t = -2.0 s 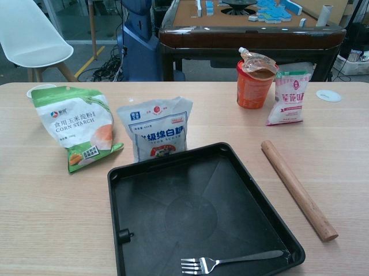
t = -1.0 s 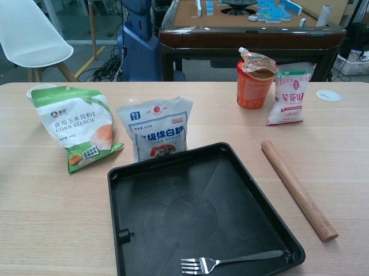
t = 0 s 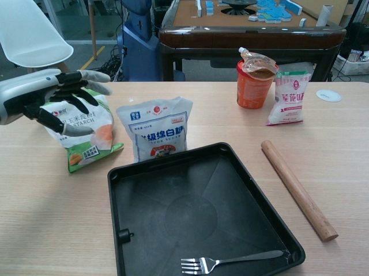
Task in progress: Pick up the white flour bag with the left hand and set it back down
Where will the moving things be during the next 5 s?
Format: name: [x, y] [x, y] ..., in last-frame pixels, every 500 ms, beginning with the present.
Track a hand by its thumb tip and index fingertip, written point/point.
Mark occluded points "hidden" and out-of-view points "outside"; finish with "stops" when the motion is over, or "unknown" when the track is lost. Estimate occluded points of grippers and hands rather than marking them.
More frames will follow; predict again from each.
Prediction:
white bag with blue print: [157, 131] [157, 131] [157, 131] [158, 132] [158, 131] [157, 128] [146, 116] [128, 103] [128, 113] [120, 139] [108, 155]
left robot hand: [93, 131]/[110, 79] [125, 137]/[139, 86] [143, 146]/[154, 99] [154, 151]/[164, 111] [159, 151]/[166, 119] [161, 148]/[163, 122] [149, 134]/[153, 108] [127, 118]/[140, 89] [117, 120]/[142, 98] [112, 139]/[140, 120] [103, 152]/[130, 136]

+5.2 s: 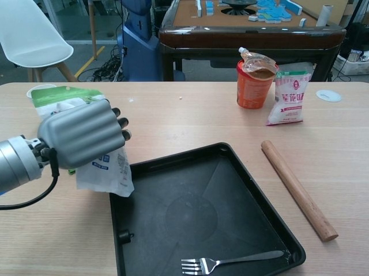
white bag with blue print: [103, 159] [97, 166] [101, 154] [109, 141] [117, 130] [129, 118] [142, 114] [151, 119] [155, 125] [150, 128] [150, 130]
left robot hand: [98, 155]/[125, 140] [92, 163]/[119, 150] [96, 151]/[121, 136] [104, 148]/[123, 124] [112, 148]/[125, 114] [130, 137]/[134, 105] [146, 133]/[147, 104] [153, 137]/[155, 109] [154, 142]/[157, 115] [149, 140]/[154, 106] [144, 142]/[150, 103]

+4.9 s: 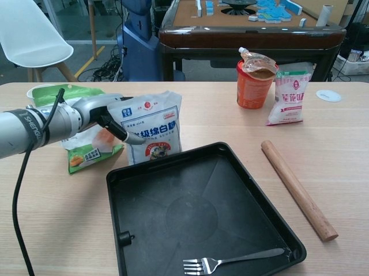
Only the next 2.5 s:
left robot hand: [145, 141]/[150, 102] [143, 144]/[152, 103] [138, 137]/[150, 97] [130, 117]/[147, 71] [52, 74]/[62, 21] outside

